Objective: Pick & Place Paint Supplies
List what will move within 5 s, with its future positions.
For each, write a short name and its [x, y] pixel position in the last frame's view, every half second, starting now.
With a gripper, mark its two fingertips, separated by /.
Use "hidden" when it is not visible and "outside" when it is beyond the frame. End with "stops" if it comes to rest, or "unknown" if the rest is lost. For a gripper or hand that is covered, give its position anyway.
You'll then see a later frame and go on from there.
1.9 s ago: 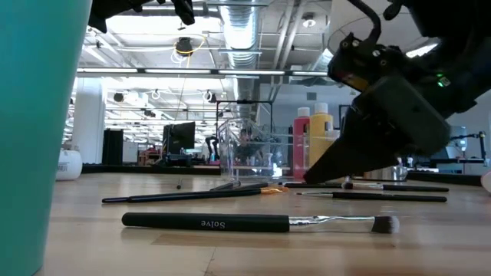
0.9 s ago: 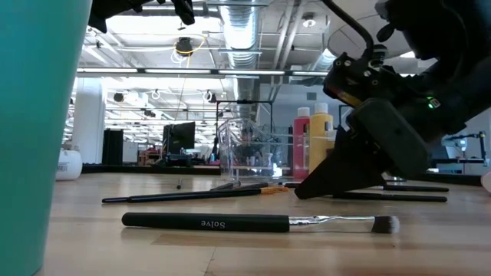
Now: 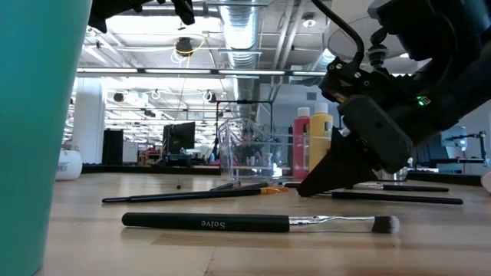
thin black brush with silver ferrule: [387, 198] [359, 165] [348, 95] hidden hidden hidden hidden hidden hidden hidden hidden
robot's right gripper: [316, 212]/[316, 212] [304, 155]/[304, 155] [277, 64]/[277, 64] outside outside outside outside outside outside outside outside

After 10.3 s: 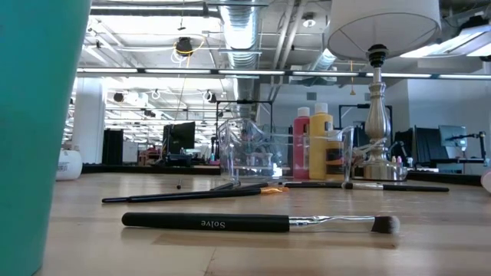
robot's left gripper: outside outside outside outside outside outside [171, 22]/[171, 22] [179, 37]/[179, 37] [178, 42]/[178, 42] [178, 42]/[178, 42] [180, 53]/[180, 53]
robot's right gripper: outside outside outside outside outside outside [243, 86]/[244, 87] [226, 67]/[228, 68] [225, 60]/[226, 62] [226, 63]/[227, 65] [227, 68]/[229, 70]

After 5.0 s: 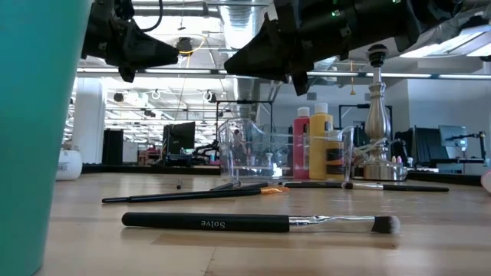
robot's left gripper: [180, 53]/[180, 53] [182, 65]/[182, 65] [182, 65]/[182, 65] [182, 65]/[182, 65] [182, 65]/[182, 65] [182, 66]/[182, 66] [182, 67]/[182, 67] [179, 72]/[179, 72] [173, 56]/[173, 56] [171, 53]/[171, 53] [172, 52]/[172, 52]
robot's right gripper: [227, 68]/[229, 70] [241, 105]/[243, 106] [240, 106]/[242, 107] [248, 123]/[249, 124] [273, 151]/[273, 151] [355, 111]/[355, 112] [405, 45]/[405, 45] outside outside outside outside

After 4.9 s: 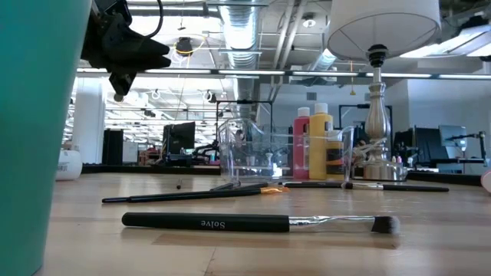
black Solve makeup brush: [259, 223] [259, 223] [259, 223] [246, 225] [223, 229] [200, 232] [200, 232] [200, 232] [200, 232] [200, 233] [224, 236]
black paintbrush with orange tip: hidden hidden hidden hidden hidden [391, 243] [400, 235] [397, 236] [397, 236] [392, 238] [325, 242]
robot's right gripper: outside outside outside [368, 229]/[368, 229] [311, 206]/[311, 206] [280, 193]/[280, 193] [298, 173]/[298, 173] [312, 161]/[312, 161] [334, 183]/[334, 183] [340, 217]/[340, 217] [257, 195]/[257, 195]

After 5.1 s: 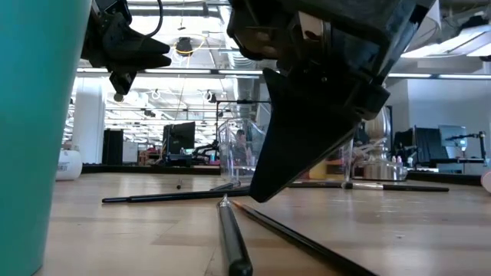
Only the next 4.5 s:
black Solve makeup brush: [232, 236] [232, 236] [232, 236] [232, 236] [232, 236] [238, 230] [234, 224] [220, 222] [205, 220] [190, 219]
black paintbrush with orange tip: [305, 242] [326, 242] [310, 242] [311, 242] [317, 242] [325, 242] [340, 242] [363, 234] [387, 220] [410, 205]
robot's right gripper: [256, 195]/[256, 195] [239, 175]/[239, 175] [205, 143]/[205, 143] [210, 141]/[210, 141] [177, 217]/[177, 217] [225, 255]/[225, 255] [277, 272]/[277, 272] [335, 250]/[335, 250] [344, 226]/[344, 226] [301, 140]/[301, 140]

